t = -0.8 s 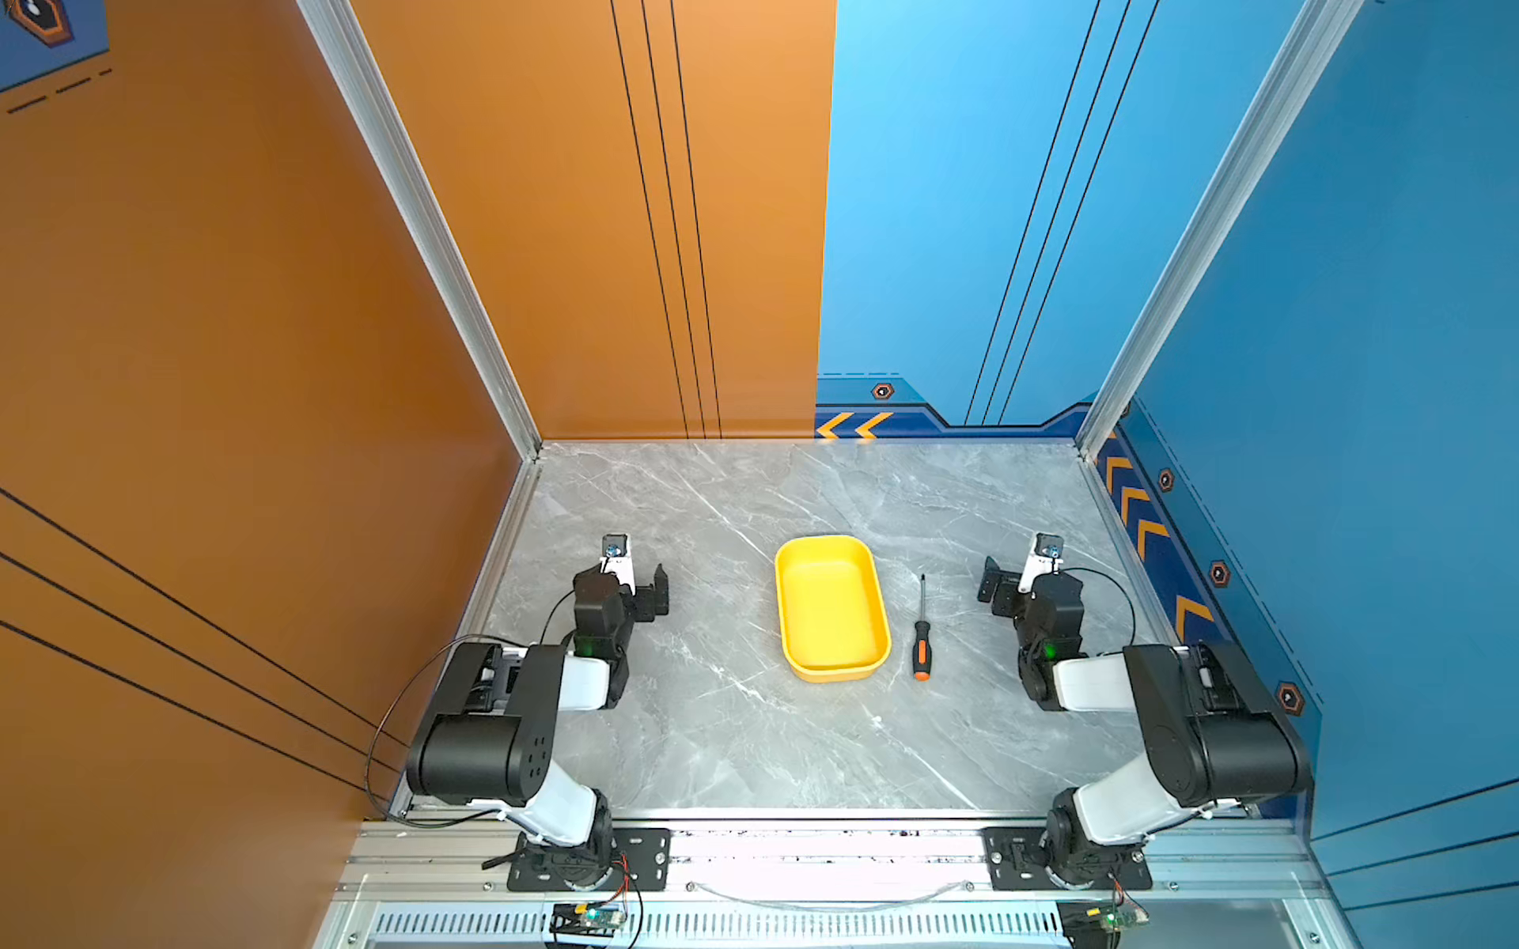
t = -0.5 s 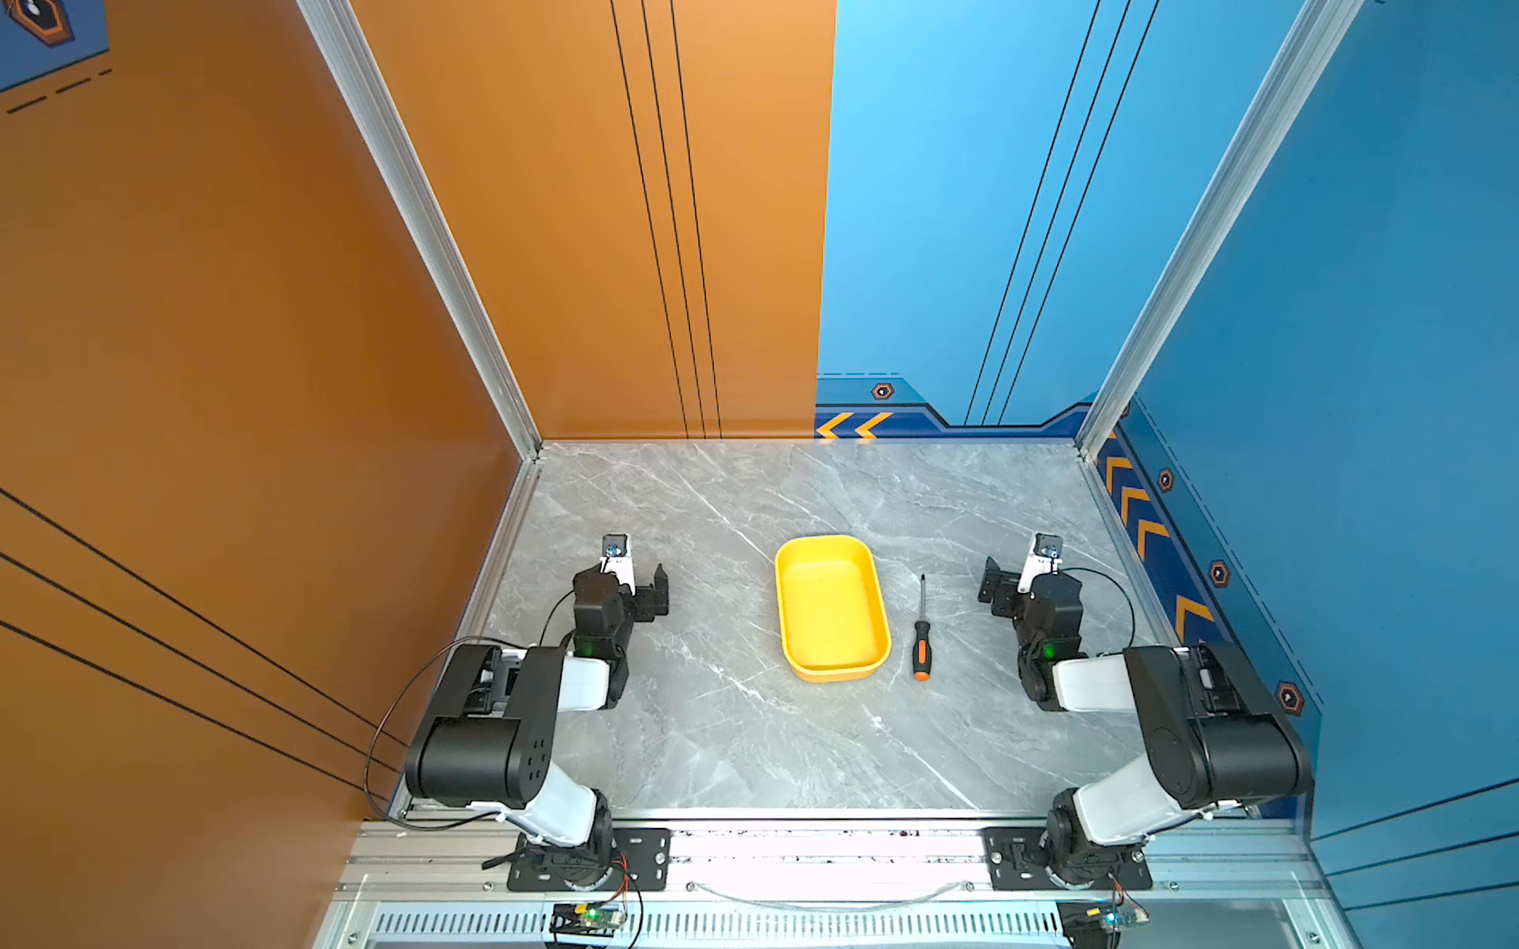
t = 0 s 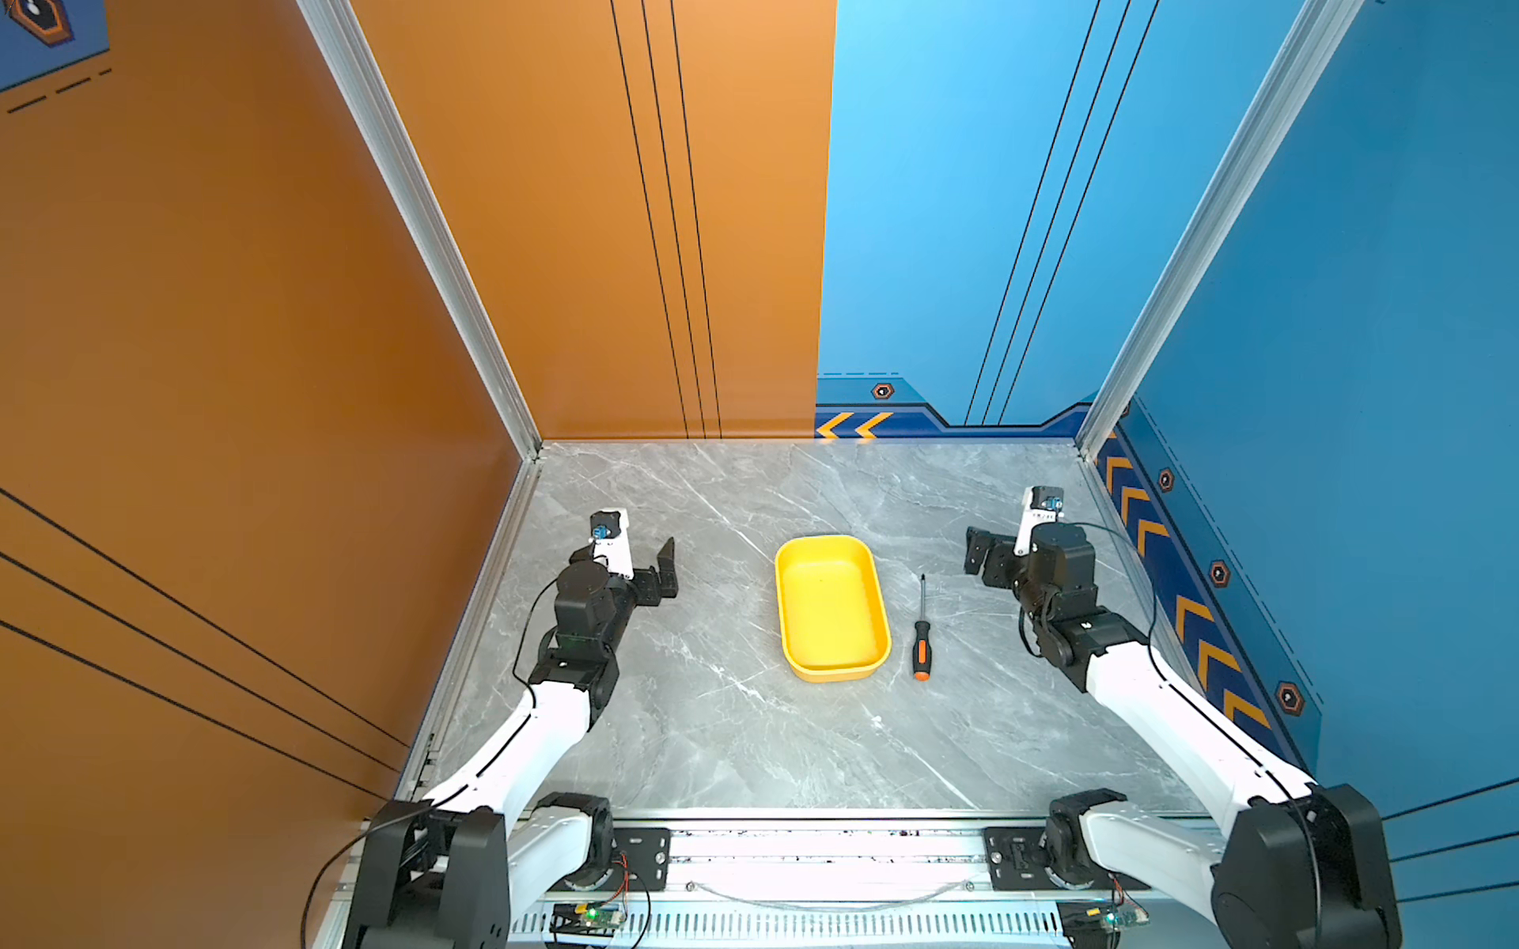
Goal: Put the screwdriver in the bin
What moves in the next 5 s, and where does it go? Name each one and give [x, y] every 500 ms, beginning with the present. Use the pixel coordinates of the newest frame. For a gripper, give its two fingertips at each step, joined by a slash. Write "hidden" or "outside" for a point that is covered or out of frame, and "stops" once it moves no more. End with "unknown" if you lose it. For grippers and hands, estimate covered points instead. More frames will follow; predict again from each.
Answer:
black and orange screwdriver: [921, 631] [921, 631] [920, 630] [919, 629] [923, 621] [932, 608] [926, 583] [878, 575] [844, 595] [835, 606] [829, 612]
left gripper: [672, 539]/[605, 539] [707, 583]/[678, 583] [720, 600]/[703, 600] [721, 602]/[703, 602] [723, 604]/[703, 604] [725, 606]/[704, 606] [732, 611]/[710, 609] [745, 618]/[719, 612] stops
right gripper: [968, 529]/[1018, 531] [927, 620]/[961, 617] [912, 651]/[937, 647] [909, 652]/[929, 650] [914, 646]/[933, 643] [922, 635]/[941, 632] [918, 612]/[937, 610] [872, 604]/[890, 601] [838, 621]/[854, 618] [827, 629]/[844, 627] [818, 634]/[836, 632]

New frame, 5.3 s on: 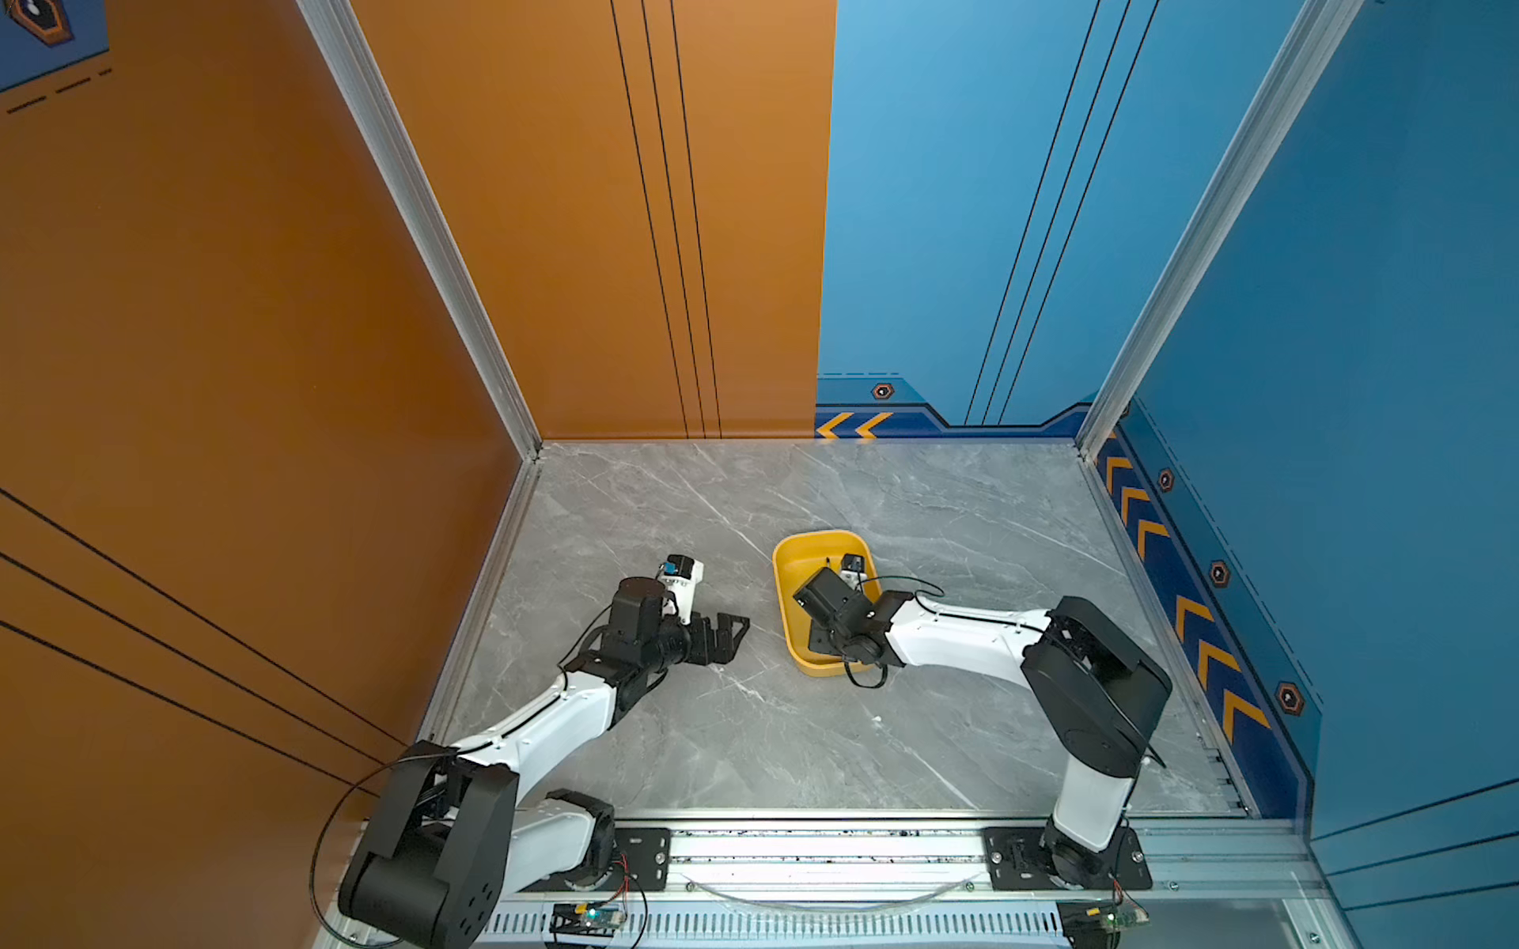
left gripper: [750, 622]/[722, 614] [750, 622]/[722, 614] [750, 622]/[722, 614] [750, 622]/[722, 615] [747, 623]/[721, 616] [734, 614]/[705, 608] [691, 577]/[646, 577] [659, 574]/[602, 574] stops
right gripper: [814, 636]/[833, 633] [812, 636]/[833, 633] [809, 636]/[840, 633] [824, 614]/[858, 611] [890, 576]/[925, 573] [962, 592]/[994, 590] [980, 600]/[1016, 600] [992, 584]/[1041, 587] [994, 569]/[1047, 573] [991, 561]/[1044, 563] [988, 558]/[1042, 560]

